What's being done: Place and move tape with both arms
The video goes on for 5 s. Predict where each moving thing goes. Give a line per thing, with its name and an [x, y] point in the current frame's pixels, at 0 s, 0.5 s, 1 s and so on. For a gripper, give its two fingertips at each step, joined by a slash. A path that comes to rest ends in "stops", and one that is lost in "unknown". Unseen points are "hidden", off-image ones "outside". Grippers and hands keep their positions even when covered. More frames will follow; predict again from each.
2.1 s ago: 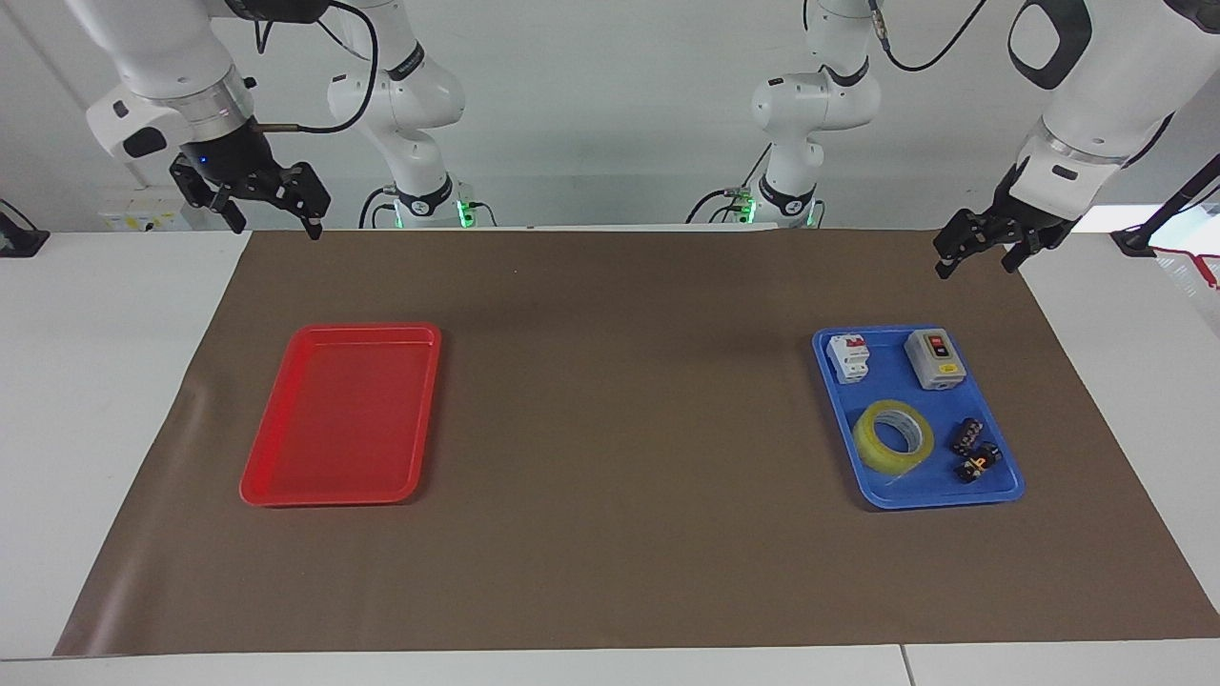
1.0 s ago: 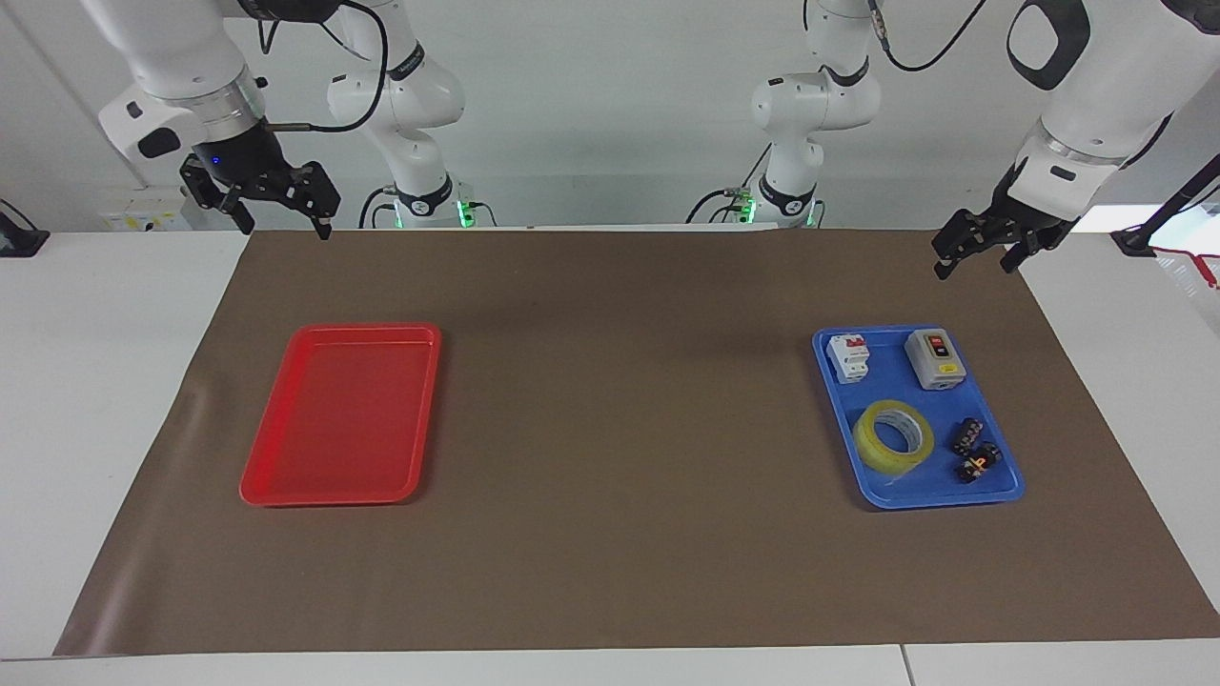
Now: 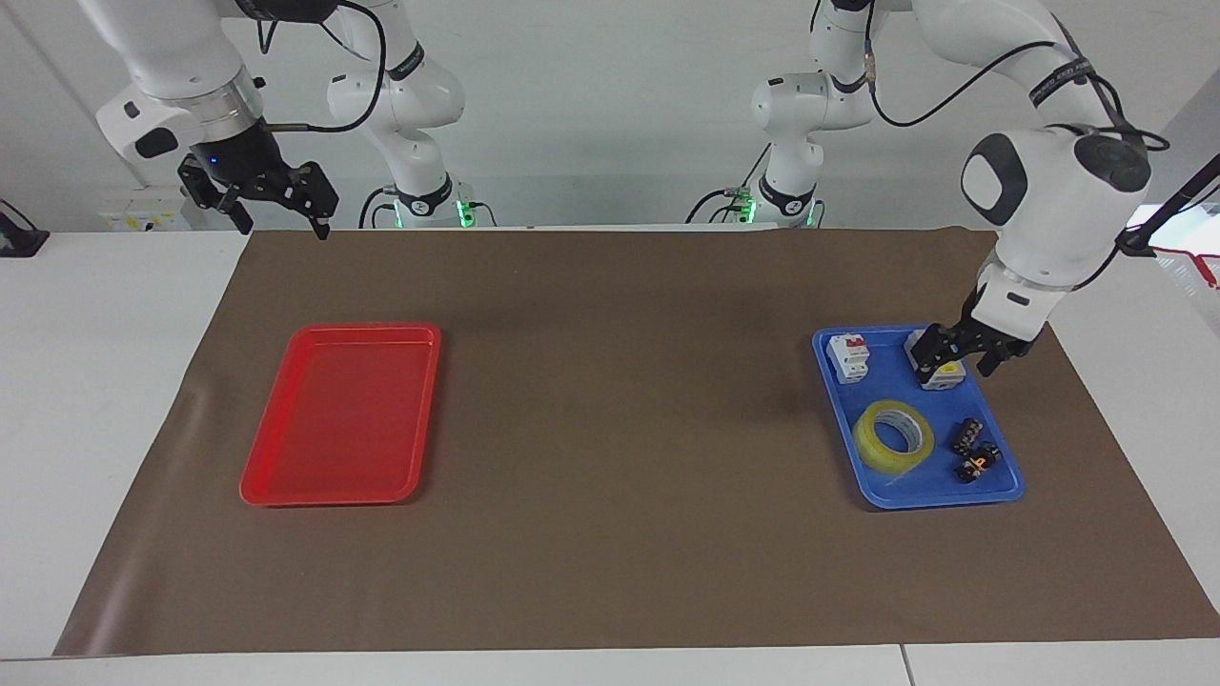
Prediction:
yellow tape roll: [892, 436] [892, 436] [892, 436] [894, 438] [893, 427] [794, 414] [676, 401] [631, 398] [612, 400] stops
robot's left gripper: [927, 378]/[984, 370] [908, 428]/[960, 421] [904, 438]/[954, 431] [915, 439]/[930, 437] [928, 424]/[941, 422] [823, 413]/[834, 411] [690, 390]/[701, 386] [638, 395]/[649, 392] [632, 396]/[648, 392] [676, 402]/[727, 386] [811, 383]/[866, 369]
robot's right gripper: [249, 229]/[321, 234] [248, 229]/[320, 234] [248, 229]/[320, 234] [248, 229]/[320, 234] [248, 229]/[320, 234] [248, 229]/[320, 234] [248, 229]/[320, 234] [248, 229]/[320, 234] [248, 229]/[320, 234] [257, 240]/[330, 244] [377, 307]/[447, 305]

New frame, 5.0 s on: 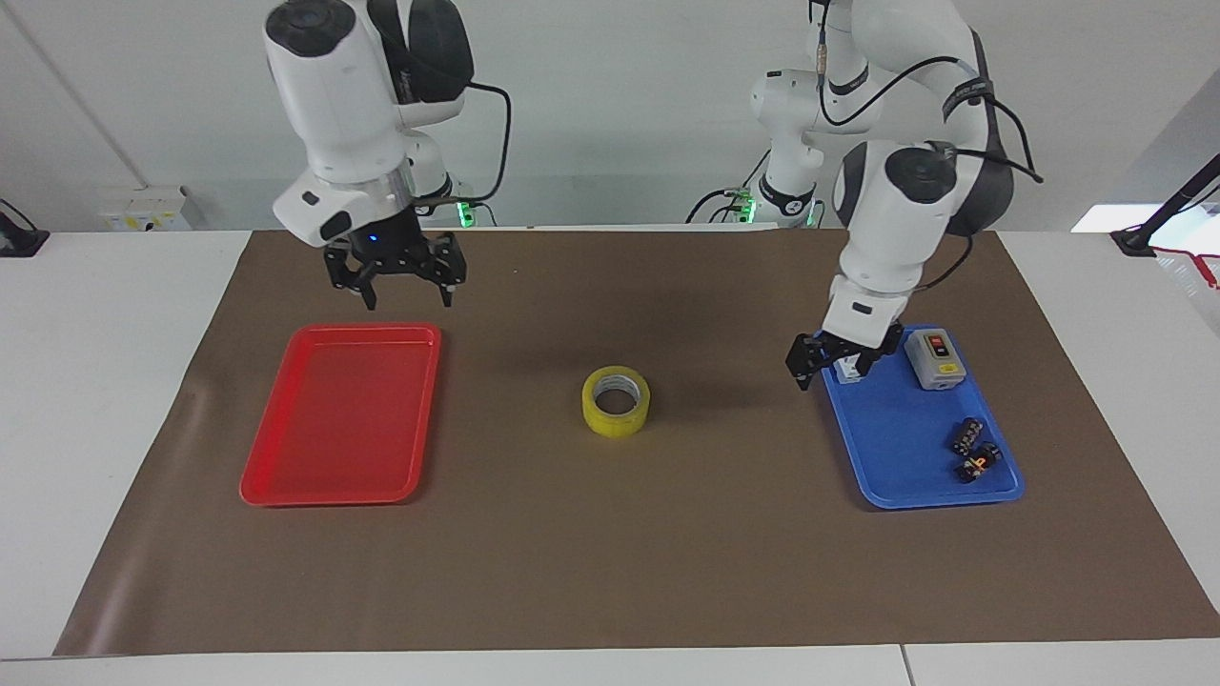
yellow tape roll: [616, 400] [616, 400] [616, 400] [616, 400] [616, 400] [603, 397] [583, 393] [453, 386] [351, 398] stops
robot's left gripper: [808, 384]/[862, 370] [897, 335]/[953, 325] [937, 302]/[996, 292] [947, 287]/[1006, 279] stops
robot's right gripper: [373, 304]/[443, 301] [484, 372]/[547, 373] [552, 412]/[607, 410] [559, 409]/[609, 398] [558, 416]/[607, 403] [572, 416]/[592, 411] [559, 406]/[571, 405] [414, 394]/[429, 393] [303, 414]/[317, 412] [319, 413]/[332, 411] [322, 413]/[343, 409]

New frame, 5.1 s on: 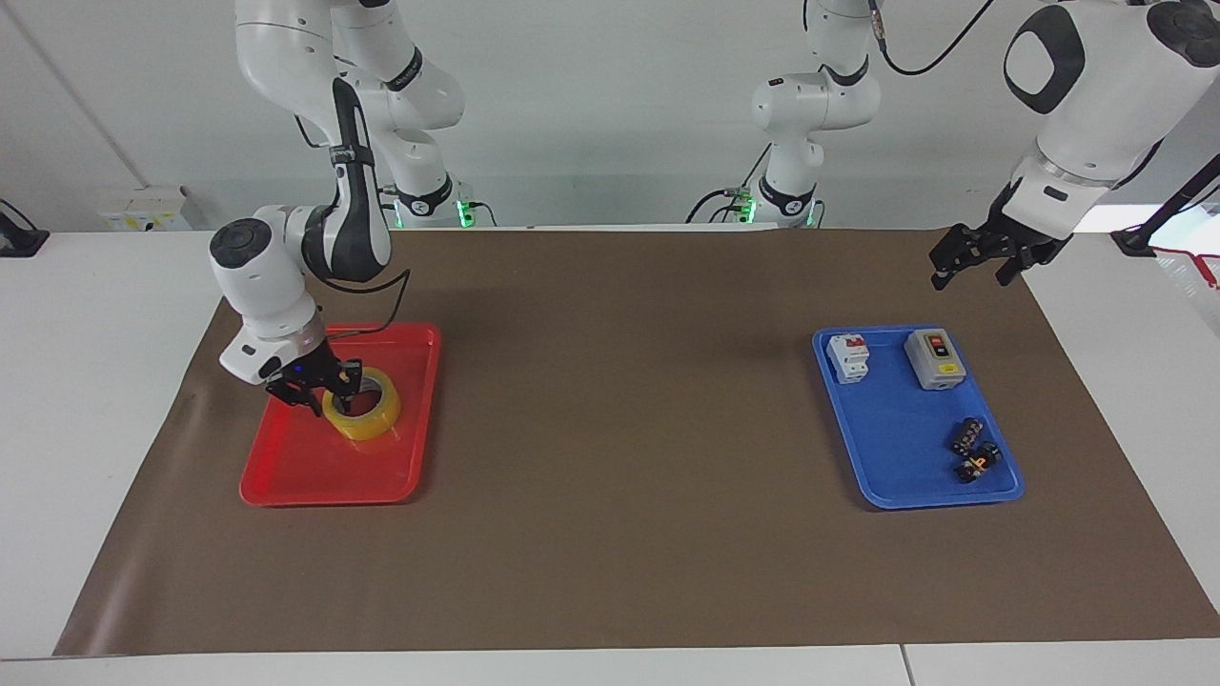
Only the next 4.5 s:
robot's right gripper: [319, 414]/[345, 409] [309, 407]/[369, 400] [350, 363]/[416, 366] [260, 278]/[332, 289] [231, 231]/[304, 240] [250, 235]/[321, 240] [245, 234]/[317, 240] [245, 234]/[317, 240] [254, 229]/[325, 233] [261, 227]/[332, 231]

